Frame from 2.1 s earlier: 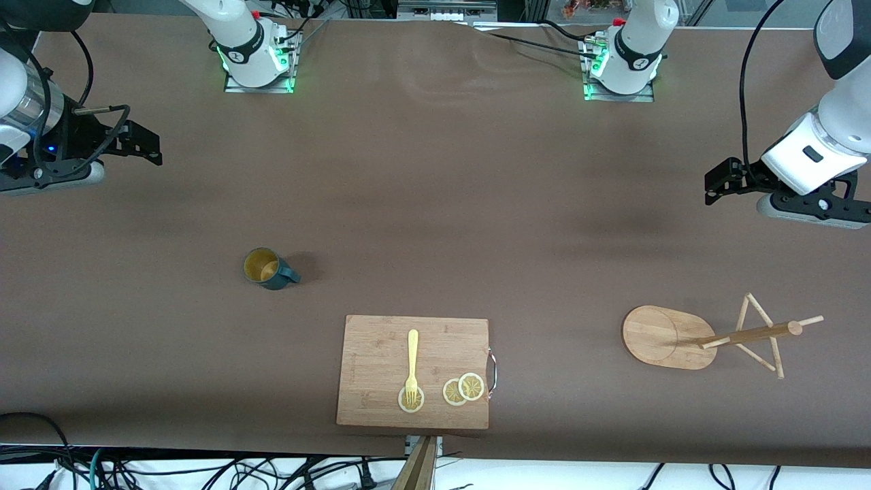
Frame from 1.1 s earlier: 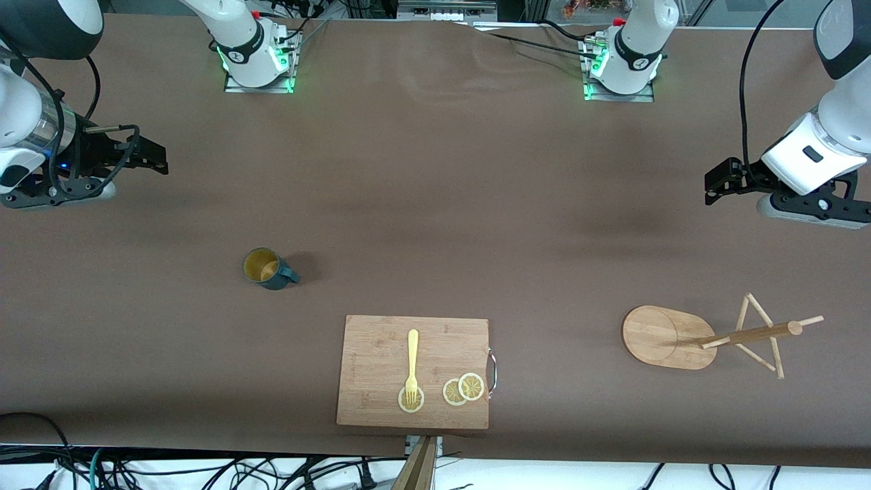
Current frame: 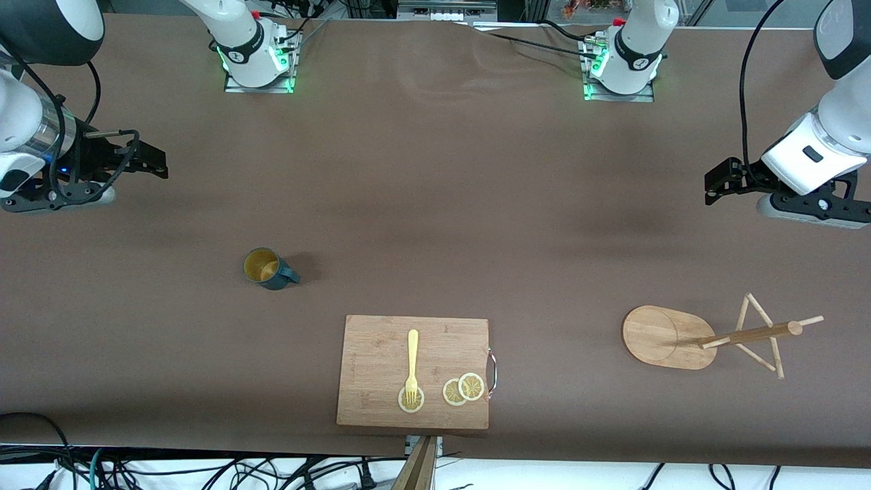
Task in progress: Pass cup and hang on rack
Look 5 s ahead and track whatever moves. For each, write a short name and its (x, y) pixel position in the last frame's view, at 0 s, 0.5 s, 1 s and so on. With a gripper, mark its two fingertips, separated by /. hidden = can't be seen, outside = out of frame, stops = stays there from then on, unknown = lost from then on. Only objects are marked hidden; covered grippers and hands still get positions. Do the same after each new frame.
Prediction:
teal mug with yellow interior: (269, 268) (269, 268) (269, 268) (269, 268) (269, 268) (271, 268) (314, 265) (396, 251) (475, 229) (505, 212) (509, 207)
robot's right gripper: (112, 180)/(164, 174) (131, 200)/(179, 193) (167, 254)/(211, 248) (210, 274)/(248, 274) (223, 270)/(258, 273) (247, 265)/(257, 267) (283, 266)/(285, 266) (367, 256)/(369, 256) (451, 230)/(453, 230) (484, 212)/(486, 212) (485, 207)/(493, 207)

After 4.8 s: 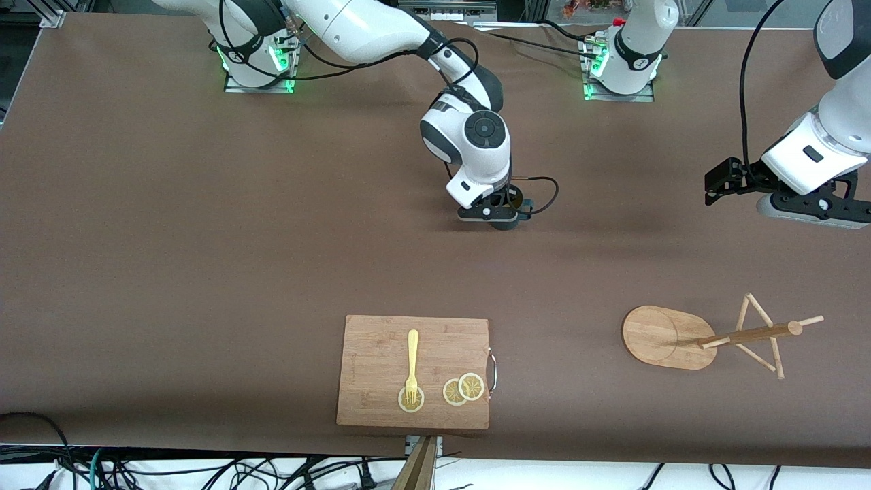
robot's left gripper: (708, 200)/(763, 208) (706, 200)/(761, 208) (694, 196)/(749, 207) (653, 154)/(696, 173) (625, 168)/(639, 208) (579, 202)/(576, 242) (539, 195)/(537, 231) (536, 195)/(533, 229) (528, 198)/(527, 226) (523, 208)/(523, 216) (530, 214)/(530, 222)
robot's right gripper: (488, 207)/(490, 207) (474, 205)/(499, 206) (415, 202)/(457, 211) (298, 208)/(345, 216) (148, 166)/(200, 164) (105, 136)/(156, 135) (93, 139)/(147, 139) (96, 139)/(151, 139) stops

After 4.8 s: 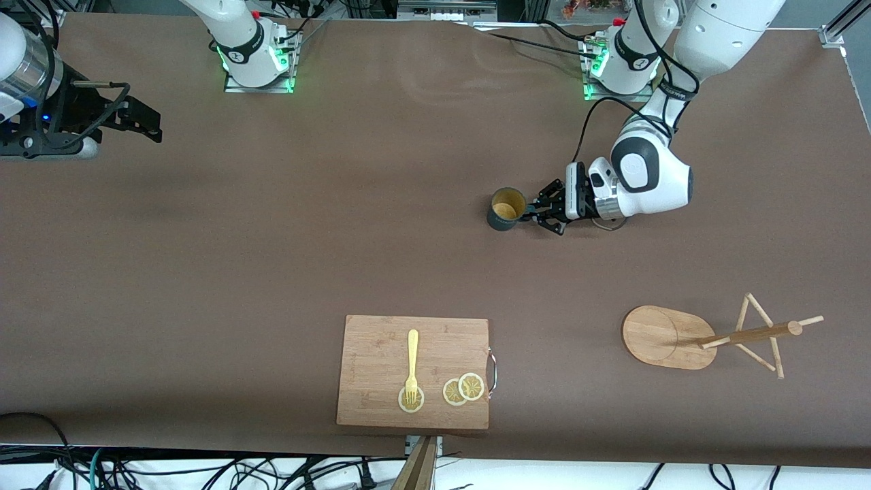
teal mug with yellow interior: (509, 210) (543, 220) (577, 231) (614, 240) (654, 249) (696, 261) (723, 275) (734, 285) (744, 296) stops
robot's left gripper: (524, 210)/(524, 217) (552, 215)/(553, 223) (592, 220)/(594, 229) (630, 213)/(633, 220) (673, 220)/(673, 224) (717, 251)/(712, 253) (745, 256)/(737, 258) (754, 267)/(746, 268) (765, 271)/(755, 272) (793, 260)/(758, 265) (786, 230)/(776, 242)

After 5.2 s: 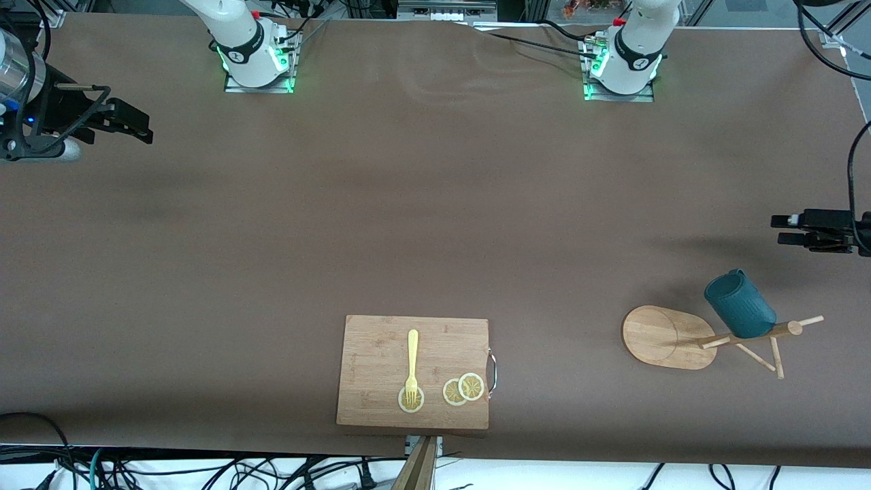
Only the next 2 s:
robot's left gripper: (769, 221)/(777, 237) (718, 212)/(761, 231) (719, 238)/(775, 251) (742, 246)/(802, 251) (731, 212)/(786, 214)

